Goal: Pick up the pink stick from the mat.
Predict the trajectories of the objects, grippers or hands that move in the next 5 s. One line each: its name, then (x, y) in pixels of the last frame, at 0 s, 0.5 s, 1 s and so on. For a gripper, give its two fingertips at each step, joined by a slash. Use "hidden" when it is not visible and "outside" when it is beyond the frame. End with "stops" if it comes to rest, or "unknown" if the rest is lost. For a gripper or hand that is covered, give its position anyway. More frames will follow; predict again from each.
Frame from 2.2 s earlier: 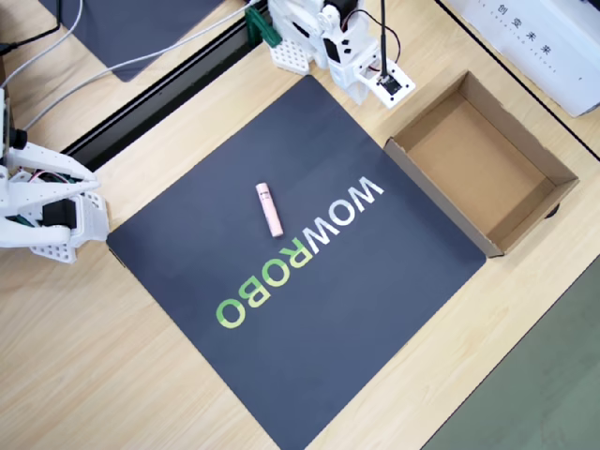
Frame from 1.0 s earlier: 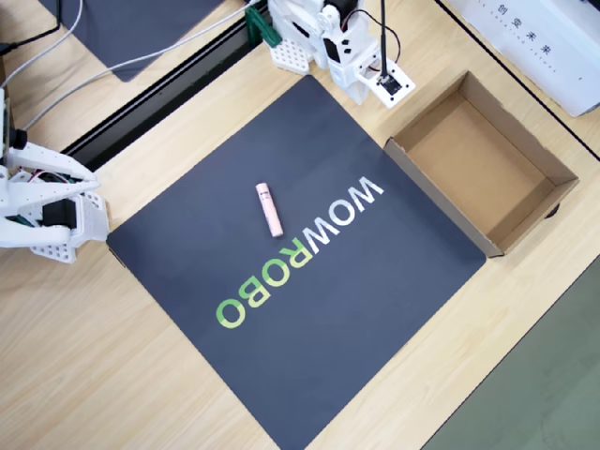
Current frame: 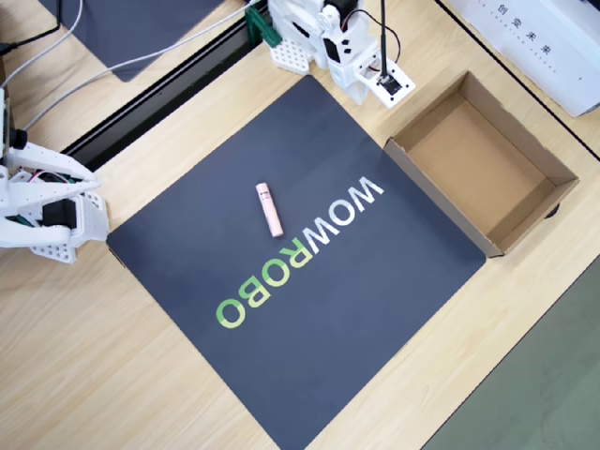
gripper: (359, 102)/(359, 102) (359, 102)/(359, 102) (359, 102)/(359, 102) (359, 102)/(359, 102) (359, 102)/(359, 102) (359, 102)/(359, 102) (359, 102)/(359, 102) (367, 101)/(367, 101) (383, 92)/(383, 92) (385, 60)/(385, 60) (369, 79)/(369, 79)

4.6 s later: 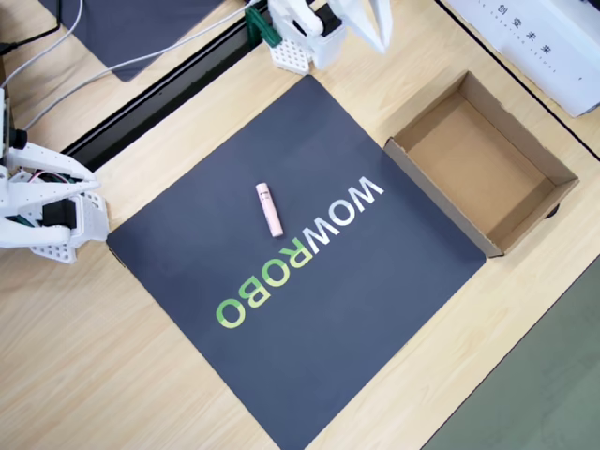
pink stick: (269, 210) (269, 210) (269, 210) (269, 210) (269, 210) (269, 210) (267, 210) (303, 195) (382, 169) (463, 143) (477, 144)
gripper: (384, 51)/(384, 51) (359, 97)/(359, 97) (303, 144)/(303, 144) (272, 178)/(272, 178) (260, 199)/(283, 205) (252, 208)/(277, 213) (257, 212)/(266, 213) (287, 215)/(297, 216) (379, 191)/(390, 189) (460, 152)/(470, 147) (469, 150)/(478, 145)

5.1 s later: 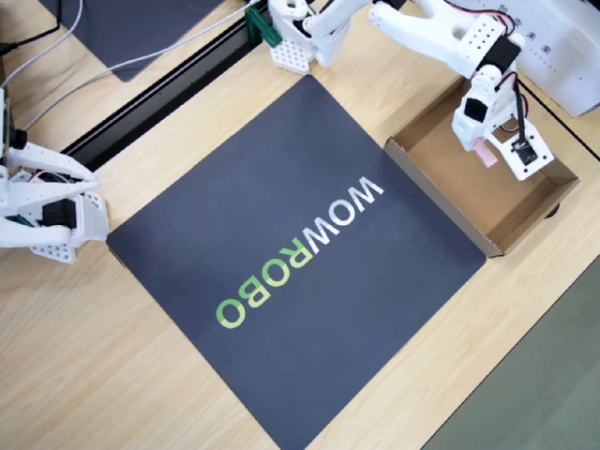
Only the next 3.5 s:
pink stick: (477, 144) (469, 151) (461, 157) (453, 164) (443, 172) (432, 179) stops
gripper: (470, 151)/(478, 145) (470, 150)/(509, 126) (469, 151)/(472, 150) (469, 129)/(469, 129) (441, 94)/(441, 94) (403, 87)/(403, 87) (373, 107)/(373, 107) (357, 105)/(357, 105)

